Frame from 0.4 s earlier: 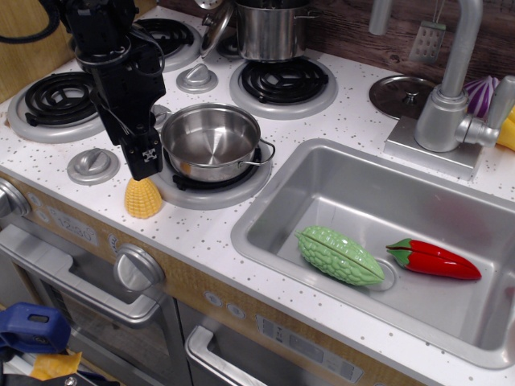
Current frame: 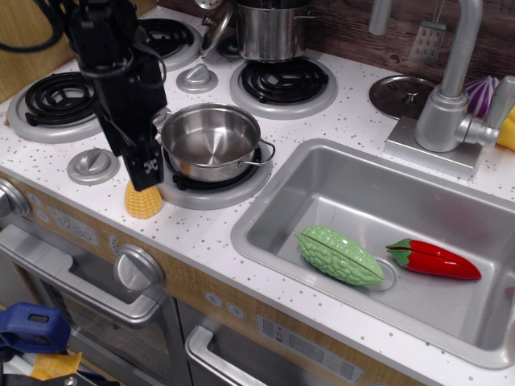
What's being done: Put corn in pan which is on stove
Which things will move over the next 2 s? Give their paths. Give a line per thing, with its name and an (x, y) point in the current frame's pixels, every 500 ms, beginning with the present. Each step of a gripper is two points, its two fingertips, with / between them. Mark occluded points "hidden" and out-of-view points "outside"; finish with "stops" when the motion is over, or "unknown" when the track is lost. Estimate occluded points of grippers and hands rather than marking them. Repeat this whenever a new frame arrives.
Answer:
yellow toy corn: (142, 198) (142, 198) (142, 198) (135, 181) (140, 150)
black robot gripper: (149, 186)/(121, 152) (144, 200)/(121, 165) (146, 210)/(134, 185) (145, 191)/(132, 167) (154, 158)/(140, 136)

